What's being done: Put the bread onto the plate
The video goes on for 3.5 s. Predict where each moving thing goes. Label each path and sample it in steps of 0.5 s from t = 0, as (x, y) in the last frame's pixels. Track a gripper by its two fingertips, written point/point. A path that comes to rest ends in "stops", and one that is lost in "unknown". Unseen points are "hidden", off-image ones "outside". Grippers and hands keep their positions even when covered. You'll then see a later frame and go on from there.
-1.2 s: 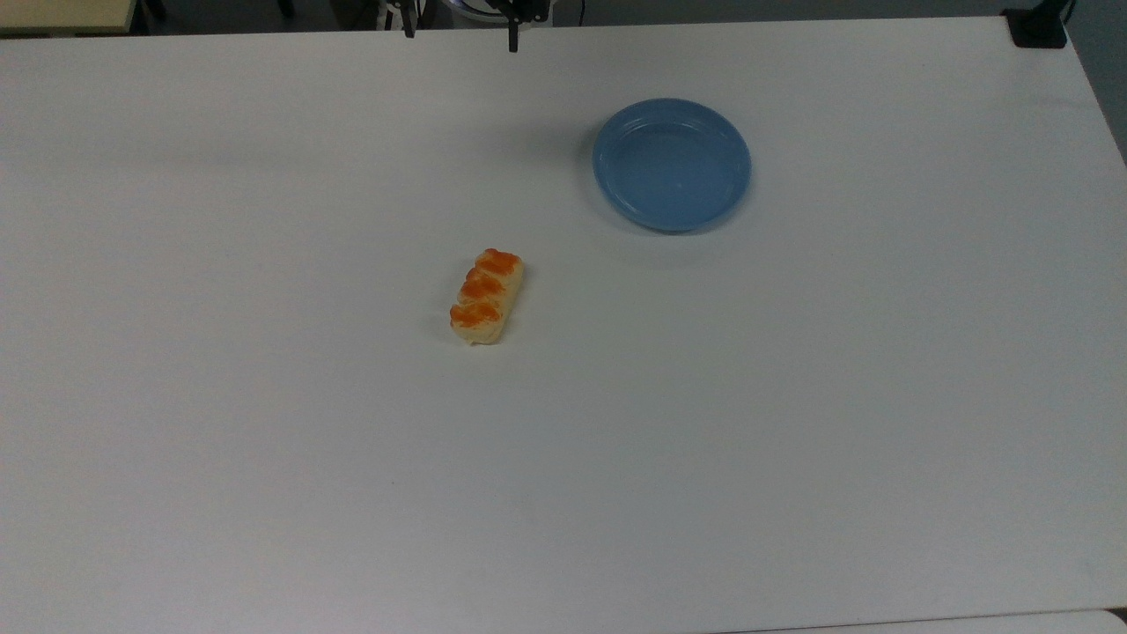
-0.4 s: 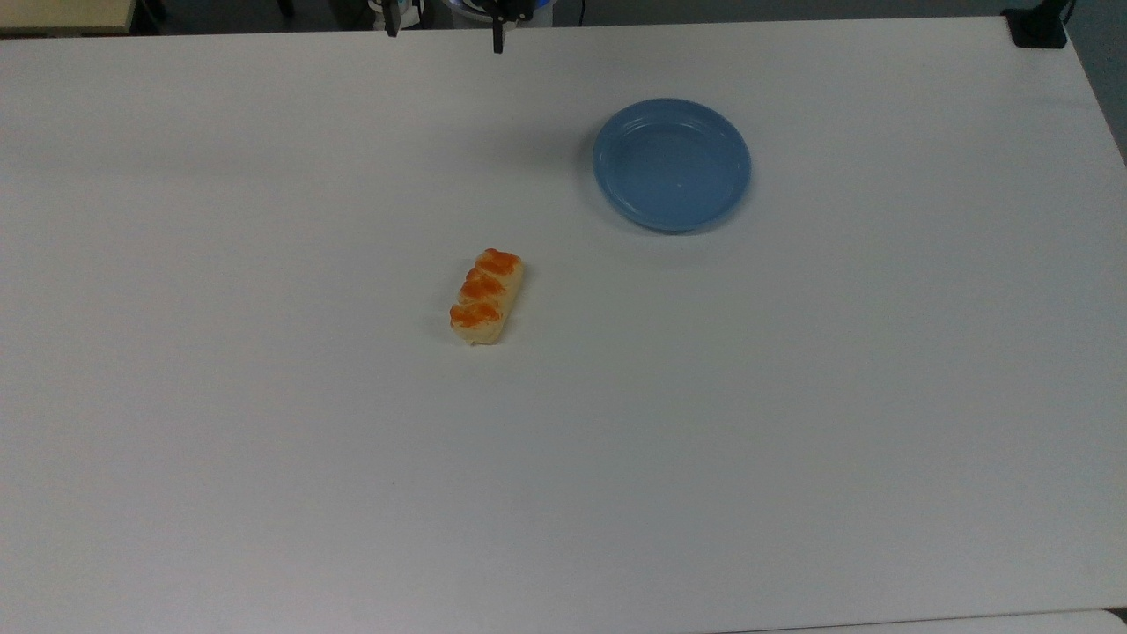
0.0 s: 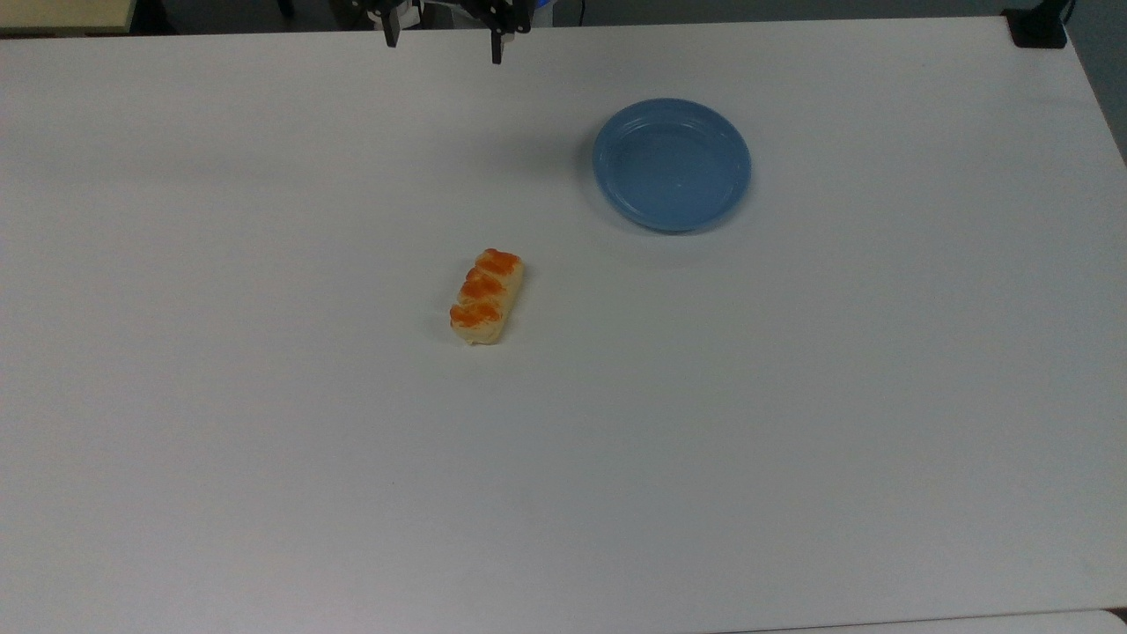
golden bread roll: (488, 296) (488, 296) (488, 296) (490, 281) (494, 252) (596, 167) (660, 143) (667, 151)
gripper: (401, 42)/(494, 56) (400, 140)/(492, 154) (415, 263)/(493, 282) (448, 301)/(518, 322) (473, 279)/(502, 286) (590, 170)/(618, 172) (654, 149)/(698, 152) (639, 133)/(710, 144)

